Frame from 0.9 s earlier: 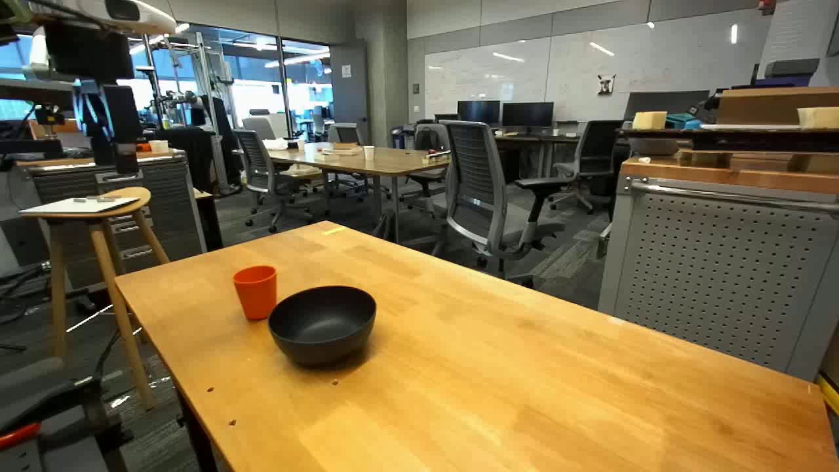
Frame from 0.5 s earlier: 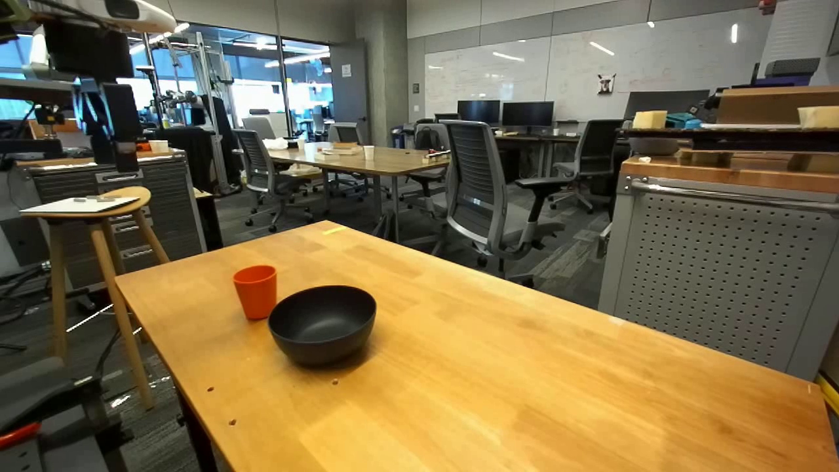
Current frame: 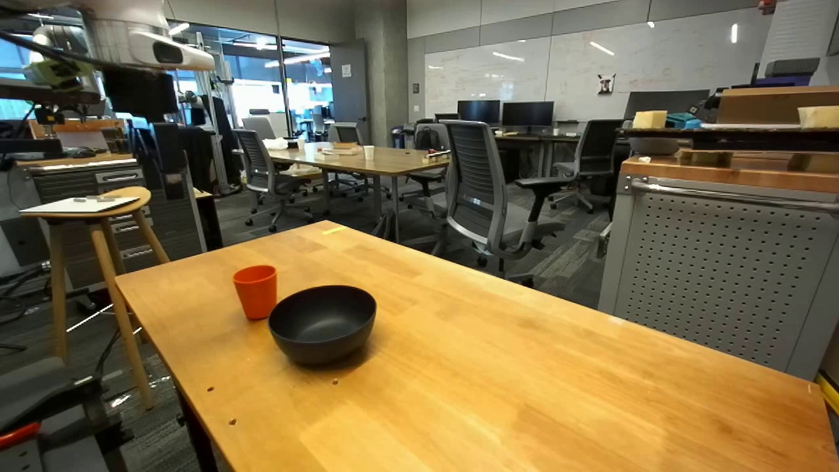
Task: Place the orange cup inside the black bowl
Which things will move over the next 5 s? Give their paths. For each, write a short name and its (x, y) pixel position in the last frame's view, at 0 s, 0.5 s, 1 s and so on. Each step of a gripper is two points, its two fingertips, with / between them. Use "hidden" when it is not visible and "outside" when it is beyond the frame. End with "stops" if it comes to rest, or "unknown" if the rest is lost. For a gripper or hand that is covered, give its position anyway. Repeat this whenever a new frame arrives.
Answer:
orange cup: (257, 292) (257, 292) (257, 292) (257, 292) (260, 286) (269, 262) (279, 243) (287, 261) (301, 289) (312, 301) (323, 312)
gripper: (175, 197)/(155, 189) (239, 244)/(224, 232) (270, 277)/(260, 264) (272, 305)/(267, 293) (265, 300)/(265, 297) (271, 270)/(271, 269) (277, 248)/(277, 248) (279, 268)/(280, 267) (295, 298)/(296, 296) (308, 310)/(313, 302) (303, 286)/(312, 265)

